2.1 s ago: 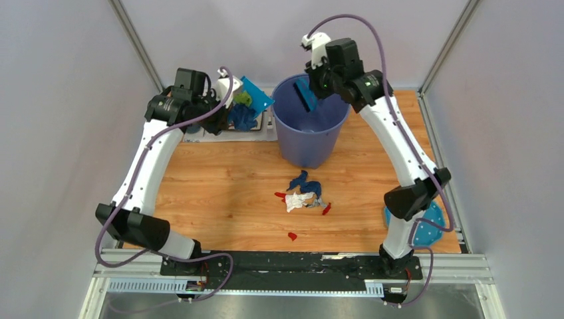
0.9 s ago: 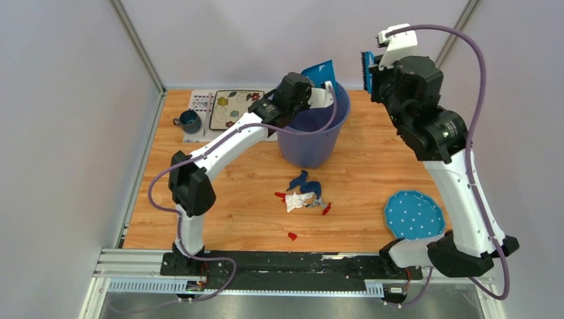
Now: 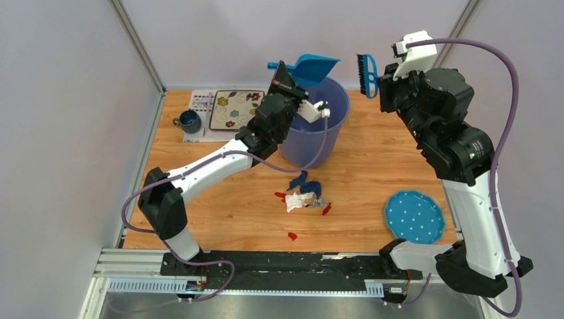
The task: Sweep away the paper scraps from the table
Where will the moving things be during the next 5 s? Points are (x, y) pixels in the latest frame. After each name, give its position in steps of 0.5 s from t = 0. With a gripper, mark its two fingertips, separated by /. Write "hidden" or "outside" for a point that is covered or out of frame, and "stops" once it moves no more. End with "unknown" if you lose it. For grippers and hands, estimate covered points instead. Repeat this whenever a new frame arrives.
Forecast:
blue dustpan: (310, 70) (211, 67) (230, 203) (237, 214) (245, 213) (249, 213) (249, 213) (252, 210) (257, 190) (259, 159) (262, 120)
blue hand brush: (369, 76) (317, 135) (309, 189) (304, 190) (274, 197) (265, 197) (268, 197) (273, 189) (310, 147) (346, 135) (359, 135)
white paper scrap: (299, 201) (299, 201) (299, 201) (293, 202) (264, 209) (251, 213) (252, 214) (253, 212) (261, 194) (263, 162) (267, 125)
red paper scrap: (281, 196) (281, 196) (281, 196) (278, 197) (254, 203) (244, 206) (243, 208) hidden (247, 186) (249, 155) (251, 118)
robot's left gripper: (280, 63)/(280, 63) (188, 86)/(188, 86) (203, 211)/(203, 211) (212, 219)/(212, 219) (219, 218)/(219, 218) (224, 218)/(224, 218) (225, 219)/(225, 219) (228, 221)/(228, 221) (234, 211)/(234, 211) (236, 178)/(236, 178) (238, 142)/(238, 142)
robot's right gripper: (381, 79)/(383, 78) (342, 128)/(343, 127) (317, 182)/(318, 182) (308, 180)/(309, 180) (270, 187)/(271, 187) (270, 178)/(271, 178) (282, 186)/(283, 185) (267, 186)/(268, 185) (328, 140)/(329, 140) (356, 137)/(358, 136) (368, 136)/(369, 136)

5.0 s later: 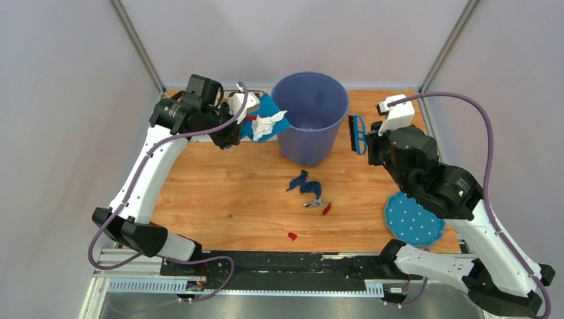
blue dustpan: (262, 120) (273, 88) (292, 89) (294, 66) (238, 73) (228, 175) (237, 195) (250, 212) (260, 223) (267, 222) (269, 218)
blue hand brush: (359, 135) (360, 137) (363, 136) (360, 138) (321, 168) (295, 230) (302, 220) (319, 200) (345, 198) (297, 213) (289, 194)
white paper scrap: (267, 124) (277, 91) hidden hidden hidden hidden hidden hidden hidden hidden hidden
red paper scrap: (251, 117) (262, 87) (301, 96) hidden hidden hidden hidden hidden hidden hidden hidden
red paper scrap: (327, 209) (327, 209) (327, 209) (327, 209) (327, 209) (327, 209) (327, 209) hidden (327, 209) (289, 232) (282, 225)
small red paper scrap: (292, 236) (292, 236) (292, 236) (292, 236) (292, 236) hidden (293, 227) (303, 219) (304, 218) (285, 231) (278, 224)
grey paper scrap: (316, 203) (316, 203) (316, 203) (316, 203) (316, 203) hidden (316, 203) (316, 203) (316, 203) (276, 214) (266, 214)
dark blue paper scrap: (311, 189) (311, 189) (311, 189) (311, 189) (311, 189) hidden hidden (311, 189) (311, 189) (296, 191) (294, 191)
robot's left gripper: (238, 141)/(238, 141) (251, 111)/(251, 111) (269, 94)/(269, 94) (264, 68)/(264, 68) (210, 93)/(210, 93) (198, 185)/(198, 185) (212, 207)/(212, 207) (223, 217)/(223, 217) (234, 222)/(234, 222) (243, 222)/(243, 222) (244, 223)/(244, 223)
robot's right gripper: (368, 136)/(370, 136) (370, 137)/(371, 137) (373, 137)/(374, 137) (371, 138)/(372, 138) (336, 163)/(337, 162) (299, 218)/(299, 217) (304, 206)/(305, 206) (322, 189)/(323, 189) (351, 187)/(352, 187) (300, 201)/(301, 201) (294, 188)/(295, 187)

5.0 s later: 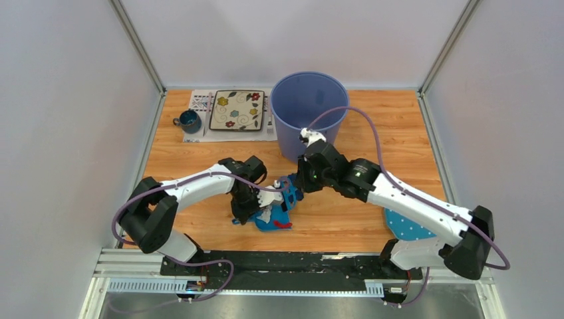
blue dustpan: (269, 218) (262, 200) (251, 167) (247, 142) (260, 85) (286, 76) (307, 76) (299, 69) (242, 83) (227, 205) (229, 222)
blue hand brush: (289, 192) (312, 182) (327, 207) (326, 207) (327, 209) (328, 207) (330, 204) (331, 200) (314, 184) (294, 196) (272, 192)
red paper scrap: (282, 225) (276, 208) (263, 174) (256, 150) (267, 94) hidden hidden hidden hidden hidden hidden
small red paper scrap: (278, 224) (269, 208) (257, 177) (250, 155) (261, 99) hidden hidden hidden hidden hidden hidden
grey paper scrap: (265, 214) (257, 201) (246, 169) (238, 148) (252, 93) hidden hidden hidden hidden hidden hidden
dark blue paper scrap: (294, 191) (294, 191) (294, 191) (294, 191) (294, 191) (294, 191) (294, 191) (294, 191) (293, 192) (284, 198) (259, 215)
robot's left gripper: (244, 222)/(244, 222) (237, 214)/(237, 214) (228, 187)/(228, 187) (221, 164)/(221, 164) (237, 107)/(237, 107) (273, 87)/(273, 87) (279, 80)/(279, 80) (278, 62)/(278, 62) (204, 112)/(204, 112) (201, 218)/(201, 218) (203, 227)/(203, 227)
robot's right gripper: (295, 184)/(296, 183) (321, 177)/(322, 176) (333, 200)/(334, 199) (333, 199)/(334, 199) (333, 200)/(334, 200) (333, 201)/(334, 201) (338, 196)/(339, 196) (340, 194)/(341, 194) (316, 177)/(317, 176) (291, 193)/(292, 192) (279, 178)/(280, 177)

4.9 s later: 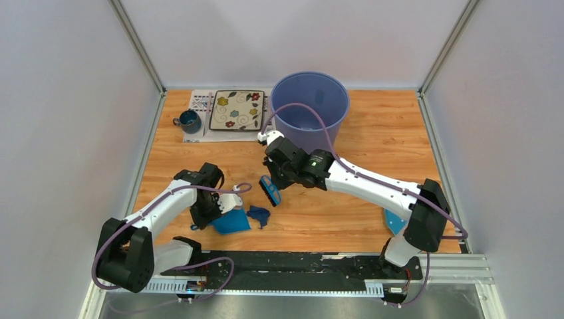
blue dustpan: (229, 221) (232, 225) (241, 217) (249, 173) (270, 119) (293, 63) (306, 68) (302, 33) (220, 83) (229, 192) (236, 205)
blue hand brush: (271, 189) (279, 212) (260, 209) (301, 169) (312, 182) (320, 202) (318, 203) (317, 200) (321, 184) (303, 174) (283, 178)
dark blue paper scrap: hidden hidden hidden (296, 176) (296, 176) (296, 176) (296, 176) (296, 176) (296, 176) (294, 177) (273, 184)
dark blue paper scrap: (259, 215) (261, 216) (241, 214) (241, 175) hidden hidden hidden hidden hidden hidden hidden
robot's left gripper: (203, 227)/(203, 227) (206, 229)/(206, 229) (216, 228)/(216, 228) (225, 192)/(225, 192) (230, 118)/(230, 118) (263, 79)/(263, 79) (282, 77)/(282, 77) (270, 42)/(270, 42) (192, 98)/(192, 98) (203, 208)/(203, 208) (212, 215)/(212, 215)
robot's right gripper: (275, 180)/(276, 180) (290, 202)/(291, 201) (260, 195)/(261, 195) (310, 161)/(311, 161) (329, 185)/(330, 184) (326, 195)/(327, 195) (323, 198)/(324, 197) (325, 193)/(326, 193) (327, 181)/(328, 181) (307, 168)/(308, 167) (273, 173)/(274, 172)

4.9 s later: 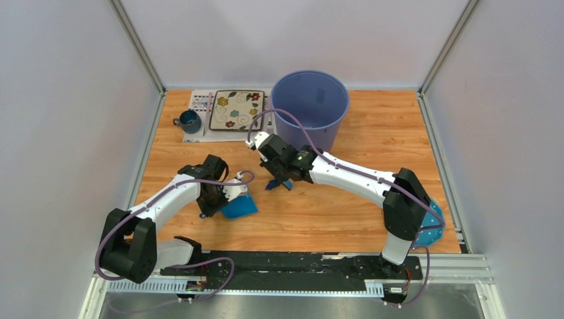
blue dustpan: (236, 205) (238, 205) (239, 203) (246, 197) (254, 162) (268, 85) (301, 66) (312, 68) (272, 58) (224, 104) (229, 197)
blue hand brush: (284, 180) (274, 167) (271, 177) (259, 188) (289, 167) (322, 190) (332, 195) (331, 194) (331, 192) (326, 189) (311, 183)
dark blue paper scrap: (275, 183) (259, 188) (259, 188) (247, 197) (245, 189) hidden hidden hidden hidden hidden hidden
robot's left gripper: (211, 215)/(211, 215) (213, 212)/(213, 212) (214, 209)/(214, 209) (223, 210)/(223, 210) (224, 185)/(224, 185) (233, 98)/(233, 98) (282, 74)/(282, 74) (283, 64)/(283, 64) (274, 50)/(274, 50) (189, 139)/(189, 139) (207, 214)/(207, 214)
robot's right gripper: (279, 172)/(280, 171) (276, 161)/(277, 160) (272, 168)/(273, 167) (261, 173)/(262, 172) (305, 161)/(306, 160) (333, 186)/(334, 186) (339, 187)/(340, 187) (339, 187)/(341, 187) (340, 187)/(341, 187) (335, 182)/(336, 181) (323, 176)/(324, 176)

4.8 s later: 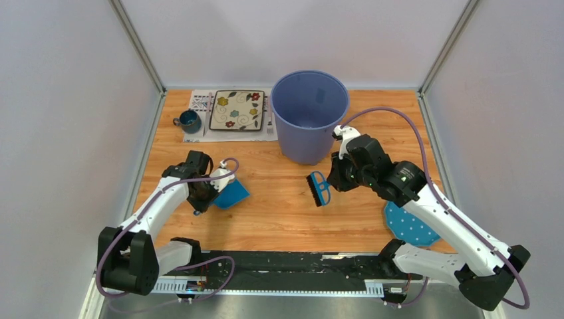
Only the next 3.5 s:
blue hand brush: (320, 188) (293, 172) (257, 190) (243, 202) (245, 207) stops
robot's left gripper: (205, 209)/(205, 209) (206, 211)/(217, 224) (180, 176)/(201, 182) (174, 176)/(195, 178) (181, 177)/(202, 179) (185, 178)/(205, 181) (185, 180)/(206, 184) (187, 182)/(208, 182)
robot's right gripper: (329, 180)/(330, 180) (298, 168)/(299, 168) (243, 187)/(244, 186) (232, 213)/(234, 196) (239, 253)/(236, 222) (301, 219)/(313, 206) (350, 176)/(375, 180) (379, 163)/(405, 174)

